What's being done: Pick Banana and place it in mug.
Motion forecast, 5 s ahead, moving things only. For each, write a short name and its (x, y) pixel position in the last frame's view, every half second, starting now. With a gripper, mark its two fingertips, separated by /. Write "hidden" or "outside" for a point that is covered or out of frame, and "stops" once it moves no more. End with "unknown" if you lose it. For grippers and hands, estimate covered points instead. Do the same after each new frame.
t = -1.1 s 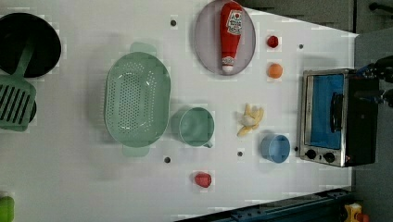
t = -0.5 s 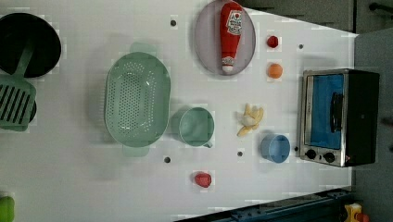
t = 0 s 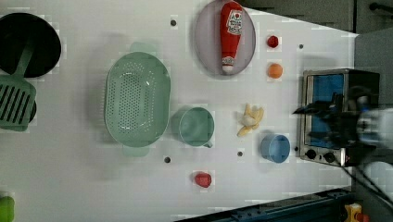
peeled yellow toy banana: (251, 120) (251, 120) (251, 120) (255, 116) (265, 109) (267, 114) (268, 122) (268, 130) (234, 126) (210, 126) (194, 128)
black robot gripper: (293, 112)/(307, 134) (264, 115)/(278, 135) (251, 110)/(264, 128) (244, 117)/(255, 130) (254, 113)/(262, 122) (255, 121)/(264, 130) (254, 131)/(265, 141) (252, 141)/(265, 153) (220, 133)/(231, 144) (206, 128)/(218, 145) (205, 124)/(219, 149)

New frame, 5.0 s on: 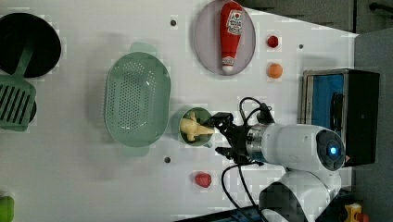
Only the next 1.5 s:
black robot gripper: (201, 124)/(216, 150) (242, 112)/(258, 141) (327, 104)/(345, 140) outside

